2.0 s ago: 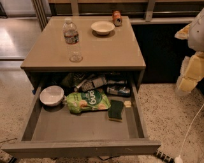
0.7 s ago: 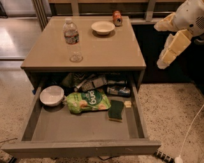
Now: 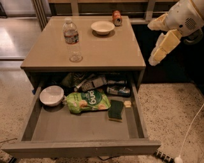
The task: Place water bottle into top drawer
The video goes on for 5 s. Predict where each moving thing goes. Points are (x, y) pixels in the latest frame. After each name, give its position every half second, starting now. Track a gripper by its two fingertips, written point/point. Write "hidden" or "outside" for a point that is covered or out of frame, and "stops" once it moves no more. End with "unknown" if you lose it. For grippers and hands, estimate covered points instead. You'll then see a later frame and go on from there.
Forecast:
robot gripper: (152, 63)/(149, 26) (127, 51)/(126, 20) (119, 47)/(117, 21) (119, 47)/(116, 24) (117, 47)/(114, 25) (107, 44)/(105, 26) (94, 40)/(94, 24) (87, 44)/(87, 28) (83, 46)/(82, 30) (75, 45)/(73, 30) (69, 44)/(70, 30)

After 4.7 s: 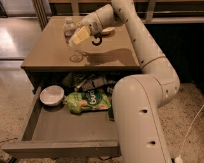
clear water bottle: (72, 40) (72, 41) (71, 42) (70, 43) (69, 44) (70, 41) (74, 35) (78, 28) (78, 30) (82, 35) (88, 43)
robot gripper: (71, 44)/(71, 29) (68, 44)/(69, 31) (66, 43)/(68, 32) (65, 43)/(67, 34) (64, 42)/(66, 36) (65, 40)/(67, 34) (68, 34)/(70, 28) (72, 27)/(74, 21) (72, 29)/(74, 23) (76, 35)/(78, 28) (83, 43)/(85, 36)

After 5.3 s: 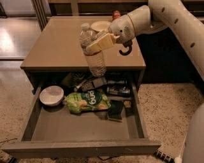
clear water bottle: (92, 50) (96, 59) (99, 67) (100, 74) (98, 77) (96, 80) (97, 87) (97, 91) (96, 96) stops
robot gripper: (87, 50)/(90, 43) (91, 59)/(93, 51) (95, 67)/(96, 59) (96, 74)/(98, 65) (94, 77)/(96, 68) (92, 80)/(94, 71) (93, 87)/(95, 77) (94, 91)/(95, 81) (94, 95)/(96, 85) stops

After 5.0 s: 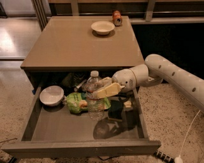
clear water bottle: (95, 96) (96, 98) (96, 101) (96, 104) (97, 107) (97, 110) stops
robot gripper: (94, 95)/(95, 85) (93, 97)/(94, 87) (93, 100)/(94, 90) (93, 103)/(95, 93) (93, 105)/(95, 95) (94, 108)/(96, 98) (95, 110)/(96, 101) (93, 111)/(95, 101) (92, 111)/(94, 102) (91, 112)/(93, 102) (90, 112)/(92, 103)

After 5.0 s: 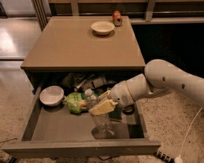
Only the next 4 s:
clear water bottle: (98, 111) (98, 114) (98, 117) (97, 120) (95, 125) (95, 128) (94, 131) stops
gray drawer with assorted contents: (85, 118) (85, 118) (85, 118) (85, 119) (85, 121) (85, 123) stops
robot gripper: (90, 112)/(92, 103) (90, 115)/(92, 105) (90, 118)/(92, 108) (89, 121)/(91, 111) (87, 126)/(89, 117) (87, 129)/(89, 120) (87, 132)/(89, 123) stops

